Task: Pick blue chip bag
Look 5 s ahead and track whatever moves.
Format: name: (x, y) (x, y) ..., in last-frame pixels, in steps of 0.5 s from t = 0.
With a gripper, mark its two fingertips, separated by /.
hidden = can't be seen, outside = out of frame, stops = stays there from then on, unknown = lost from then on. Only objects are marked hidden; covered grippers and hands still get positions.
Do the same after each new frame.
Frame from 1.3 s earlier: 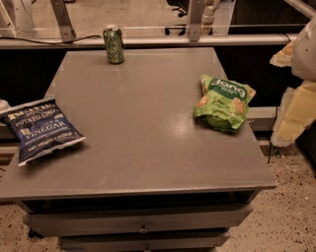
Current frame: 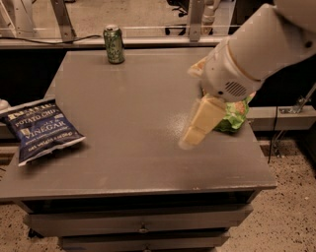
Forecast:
blue chip bag: (41, 129) (41, 129) (41, 129) (41, 129) (41, 129) (40, 128) (36, 124) (32, 120) (31, 117) (43, 110) (71, 99)
robot gripper: (184, 146)/(189, 72) (160, 143)/(168, 73) (135, 141)/(147, 73) (111, 141)/(127, 75) (87, 143)/(106, 80) (68, 143)/(87, 87) (58, 137)/(72, 99) (49, 132)/(56, 112) (47, 127)/(51, 116) (59, 112)/(62, 104) (79, 89)/(82, 80)

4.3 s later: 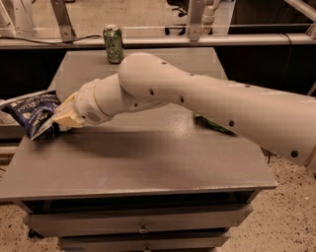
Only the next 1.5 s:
blue chip bag: (34, 113) (61, 102) (81, 91) (91, 82)
robot gripper: (53, 119)/(55, 111) (72, 96)/(76, 88) (90, 79)/(93, 71) (102, 69)/(104, 62)

